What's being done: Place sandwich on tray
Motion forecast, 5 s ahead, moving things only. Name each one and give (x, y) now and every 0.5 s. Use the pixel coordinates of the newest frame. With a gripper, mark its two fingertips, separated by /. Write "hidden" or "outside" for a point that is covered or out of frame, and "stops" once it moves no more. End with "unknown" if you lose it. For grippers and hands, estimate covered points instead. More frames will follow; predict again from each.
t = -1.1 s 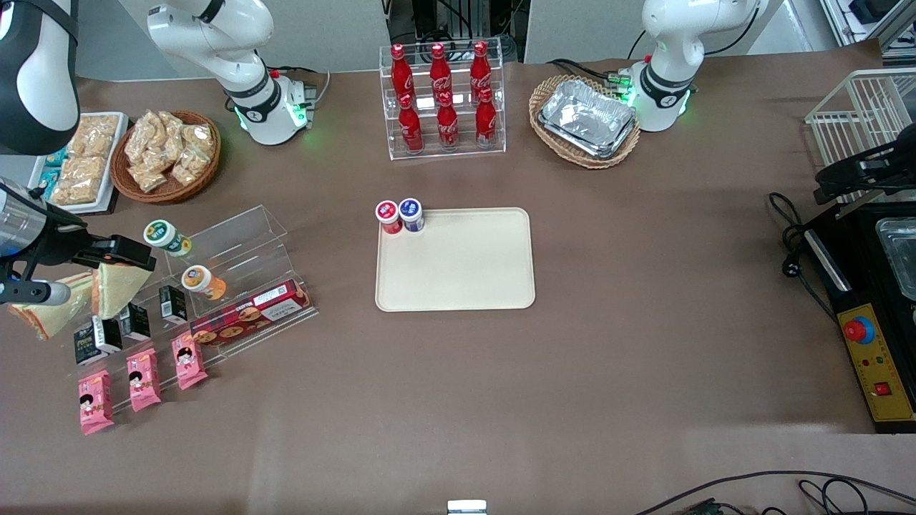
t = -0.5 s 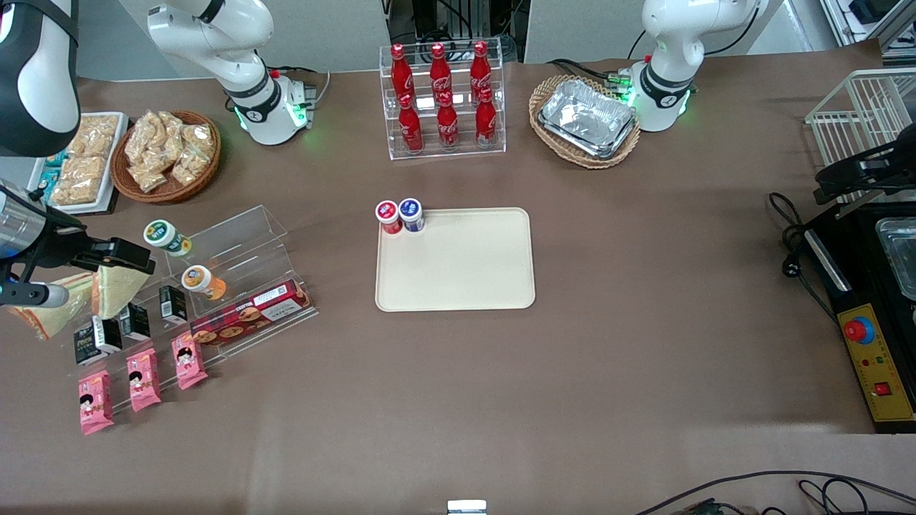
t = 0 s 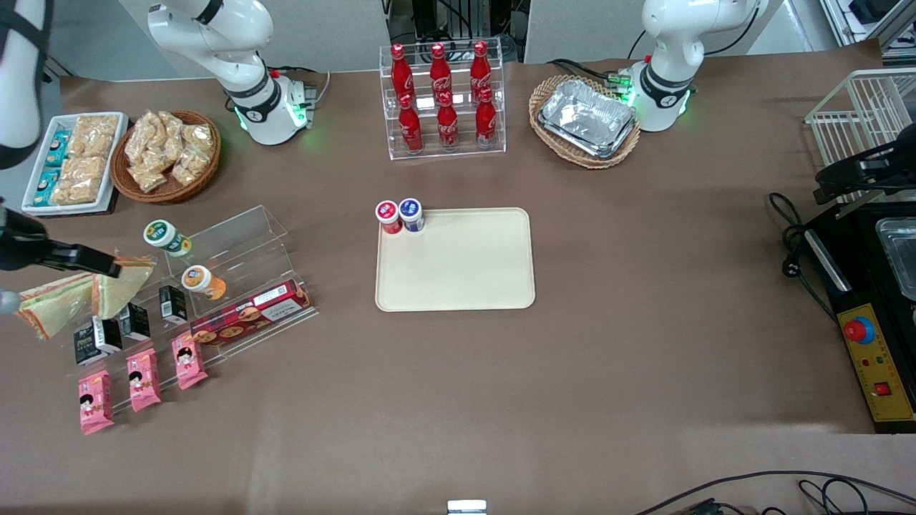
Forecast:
wrapped triangular sandwich: (52, 303) (52, 303) (52, 303) (52, 303) (52, 303) (52, 303) (53, 303) (56, 302) (37, 288) (101, 282) (228, 276)
black robot gripper: (117, 273)/(119, 262) (59, 280)/(62, 269) (7, 292)/(13, 283) (13, 317)/(19, 306) (32, 325)/(37, 313) (46, 329)/(48, 315) (53, 325)/(54, 313) (46, 317)/(48, 308) (23, 305)/(27, 296) (90, 298)/(88, 278) (227, 285)/(223, 268)

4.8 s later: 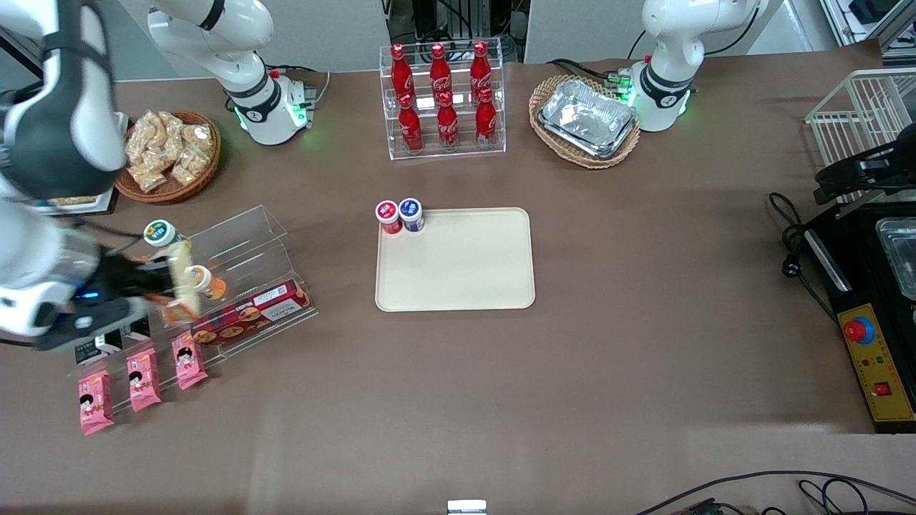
wrapped triangular sandwich: (176, 282) (289, 270) (361, 252) (396, 252) (422, 263) (441, 274) (451, 280) stops
black robot gripper: (172, 292)/(169, 273) (291, 277)/(287, 261) (364, 260)/(364, 245) (407, 272)/(407, 254) (437, 280)/(437, 262) (457, 286)/(456, 267) (466, 290)/(465, 271) (465, 298)/(463, 270) (434, 308)/(437, 275) (366, 303)/(371, 274) (263, 278)/(266, 252)

